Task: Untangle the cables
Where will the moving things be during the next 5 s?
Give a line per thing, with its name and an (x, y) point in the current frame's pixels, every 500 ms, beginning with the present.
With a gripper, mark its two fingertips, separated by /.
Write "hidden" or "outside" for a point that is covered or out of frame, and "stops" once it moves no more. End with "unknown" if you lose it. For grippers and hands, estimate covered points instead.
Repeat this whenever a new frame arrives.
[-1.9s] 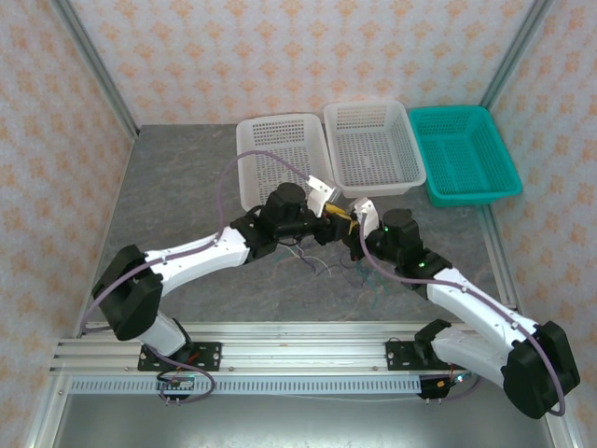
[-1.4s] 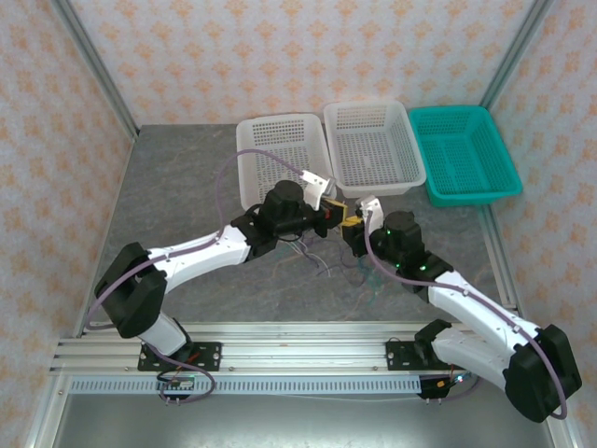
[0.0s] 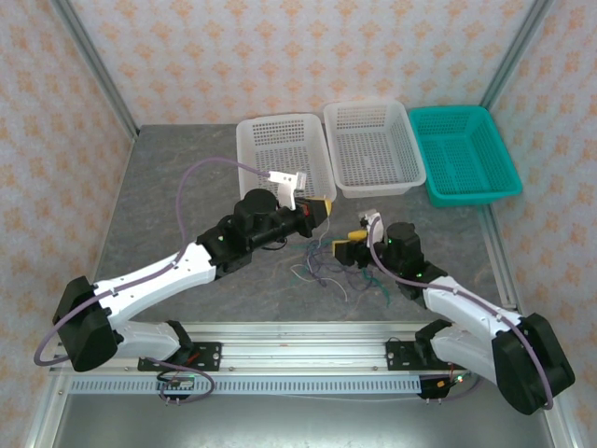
white cable: (319, 264) (305, 251) (290, 237) (278, 232) (276, 243) (241, 258) (199, 275) (218, 207) (236, 119) (259, 137) (270, 167)
purple cable: (328, 263) (328, 261) (327, 258) (350, 245) (380, 240) (378, 238) (368, 237) (359, 244) stops
purple cable: (334, 267) (332, 267) (331, 266) (347, 252) (383, 244) (381, 243) (371, 243) (359, 252) stops
purple cable: (345, 273) (341, 273) (337, 273) (354, 255) (389, 247) (386, 246) (374, 247) (364, 259) stops
green cable: (359, 267) (354, 264) (350, 262) (387, 250) (412, 249) (408, 247) (396, 245) (390, 250) stops
robot's left gripper: (329, 202)/(329, 202) (323, 204)/(323, 204) (250, 214)/(250, 214) (192, 234)/(192, 234) (169, 239)/(169, 239) (121, 240)/(121, 240) (172, 218)/(172, 218) (152, 116)/(152, 116) outside (257, 61)/(257, 61) (259, 123)/(282, 119)
robot's right gripper: (334, 243)/(349, 236) (318, 248)/(327, 240) (339, 242)/(340, 242) (403, 244)/(403, 244) (440, 252)/(440, 252) (455, 255)/(455, 256) (415, 236)/(415, 236) (398, 250)/(399, 250) stops

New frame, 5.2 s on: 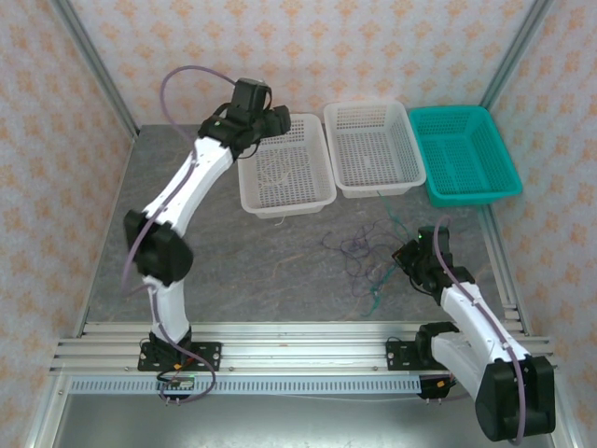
purple cable: (359, 245) (341, 257) (332, 259) (335, 252) (337, 251) (338, 251) (339, 251) (355, 247) (375, 243) (395, 238) (393, 224)
purple cable: (360, 253) (344, 264) (334, 268) (335, 264) (337, 263) (339, 262) (340, 261) (355, 256) (375, 250) (395, 244) (389, 236)
purple cable: (364, 259) (349, 271) (340, 275) (341, 270) (342, 270) (343, 269) (343, 269) (360, 263) (380, 255) (401, 248) (394, 243)
green cable: (390, 254) (371, 261) (360, 259) (359, 252) (359, 252) (359, 252) (360, 252) (371, 251) (386, 251) (400, 250) (394, 224)
robot's left gripper: (256, 122)/(281, 117) (286, 185)/(308, 185) (304, 217)/(323, 216) (276, 243)/(292, 241) (282, 265)/(291, 263) (287, 265)/(301, 261) (298, 266)/(304, 264) (283, 247)/(283, 247) (192, 218)/(192, 218) (189, 213)/(189, 213) (255, 235)/(263, 236)
robot's right gripper: (400, 254)/(401, 254) (375, 243)/(376, 244) (363, 245)/(364, 246) (365, 239)/(365, 239) (366, 239)/(367, 239) (367, 239)/(368, 239) (368, 239)/(369, 239) (399, 241)/(400, 242) (427, 256)/(428, 256) (429, 262)/(431, 269) (404, 226)/(404, 227)

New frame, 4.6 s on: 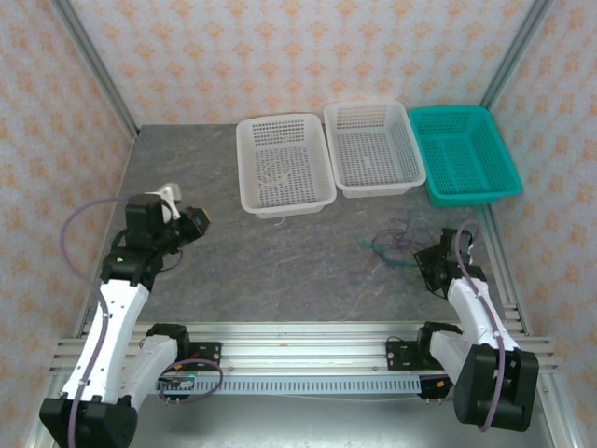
purple cable: (399, 237) (392, 221) (380, 213) (361, 220) (342, 226) (334, 229) (326, 236) (313, 222) (292, 208) (199, 180) (246, 132)
purple cable: (399, 243) (386, 235) (373, 231) (358, 234) (344, 238) (338, 244) (330, 254) (349, 257) (378, 256) (388, 258) (382, 250)
purple cable: (405, 246) (391, 242) (377, 240) (363, 243) (349, 245) (343, 251) (338, 261) (352, 274) (388, 284) (404, 284) (395, 279)
green cable: (403, 250) (391, 217) (379, 202) (365, 211) (351, 220) (338, 224) (334, 227) (369, 229) (402, 235) (413, 243) (407, 237)
robot's left gripper: (205, 216)/(206, 215) (262, 235)/(271, 238) (300, 257)/(317, 277) (311, 246)/(331, 268) (277, 192)/(301, 208) (286, 229)/(310, 244) (306, 191)/(331, 199) (290, 181)/(290, 181) (232, 186)/(232, 186) (147, 144)/(147, 144) (204, 93)/(204, 93)
robot's right gripper: (424, 263)/(424, 263) (404, 216)/(404, 216) (403, 191)/(403, 191) (402, 181)/(402, 181) (367, 214)/(367, 214) (352, 217)/(352, 217) (347, 220)/(347, 219) (381, 218)/(381, 218) (425, 242)/(425, 242) (445, 266)/(445, 267) (422, 243)/(422, 244)

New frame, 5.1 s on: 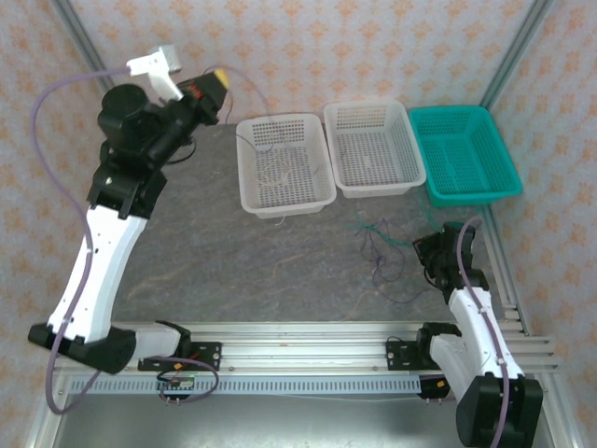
purple cable: (263, 121) (320, 93) (341, 121) (351, 115) (366, 126) (362, 166) (359, 175) (359, 175) (359, 175) (360, 173) (363, 170)
purple cable: (381, 247) (378, 247) (378, 247) (378, 247) (378, 247) (377, 248) (373, 250) (358, 256) (352, 259) stops
purple cable: (392, 278) (392, 278) (392, 278) (392, 278) (392, 278) (392, 278) (391, 280) (388, 287) stops
green cable: (405, 235) (403, 235) (403, 235) (403, 235) (403, 235) (402, 235) (394, 239) (374, 259) (367, 267) stops
robot's left gripper: (219, 73)/(219, 73) (315, 21)/(315, 20) (344, 58)/(344, 58) (350, 27)/(350, 27) (357, 57)/(357, 57) (351, 98)/(367, 99) (341, 79)/(369, 80) (321, 117)/(349, 124) (306, 184)/(332, 202) (280, 217)/(307, 233) (275, 226)/(302, 236)
robot's right gripper: (421, 243)/(421, 244) (419, 247)/(419, 247) (418, 247)/(418, 247) (418, 247)/(418, 247) (418, 247)/(418, 247) (417, 248)/(417, 248) (410, 247)/(410, 248) (399, 240)/(416, 258) (370, 212)/(382, 220) (384, 176)/(384, 176) (365, 146)/(380, 154)

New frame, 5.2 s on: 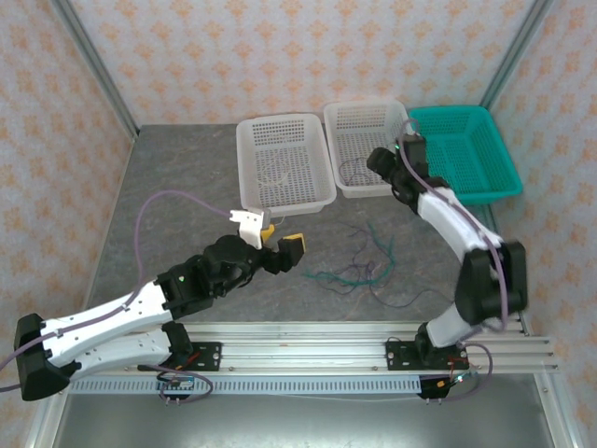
purple cable: (352, 259) (352, 259) (352, 259) (344, 258) (336, 258) (331, 256) (331, 256) (327, 248) (283, 219) (256, 211) (253, 210)
purple cable: (386, 290) (386, 290) (386, 290) (379, 287) (371, 284) (366, 283) (366, 283) (362, 283) (318, 256) (288, 238) (287, 239)
green cable: (367, 267) (367, 267) (367, 267) (356, 262) (345, 258) (340, 259) (339, 260) (342, 261) (324, 246) (305, 236) (305, 236)
robot's left gripper: (274, 227)/(301, 236) (278, 230)/(306, 238) (280, 230)/(307, 237) (274, 232)/(302, 237) (290, 221)/(311, 215) (306, 202)/(318, 195) (313, 201)/(318, 197) (322, 200)/(322, 200) (234, 151)/(234, 151) (236, 166)/(236, 166) (232, 169)/(232, 169)
robot's right gripper: (375, 157)/(393, 168) (383, 223)/(399, 233) (362, 242)/(384, 247) (370, 240)/(372, 240) (356, 216)/(358, 216) (341, 223)/(342, 222) (340, 223)/(341, 223) (345, 220)/(346, 220) (411, 232)/(417, 237) (332, 217)/(347, 218) (242, 230)/(256, 221)

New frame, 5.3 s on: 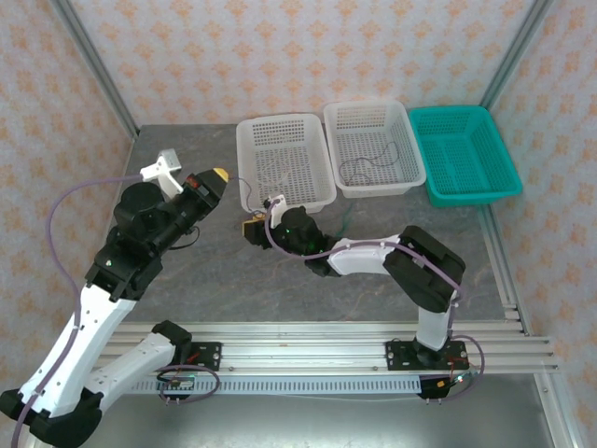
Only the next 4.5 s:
purple cable: (252, 207) (235, 192) (211, 176) (223, 191) (245, 213) (255, 222) (268, 183) (367, 96) (387, 116) (357, 163)
purple cable: (289, 239) (295, 244) (329, 249) (339, 258) (341, 267) stops
green cable: (306, 236) (309, 238) (348, 239) (358, 239) stops
robot's left gripper: (224, 172)/(224, 172) (170, 148)/(170, 148) (139, 132)/(139, 132) (208, 134)/(208, 134) (216, 136)/(216, 136) (224, 139)/(224, 139) (185, 172)/(196, 164) (187, 200)/(206, 189) (189, 206)/(209, 196) (190, 208)/(210, 200)
robot's right gripper: (243, 224)/(253, 219) (300, 242)/(301, 242) (376, 234)/(376, 234) (330, 237)/(352, 230) (270, 217)/(287, 196) (246, 204)/(255, 191) (273, 160)/(273, 160) (382, 49)/(383, 50) (369, 86)/(369, 86) (342, 125)/(369, 134)

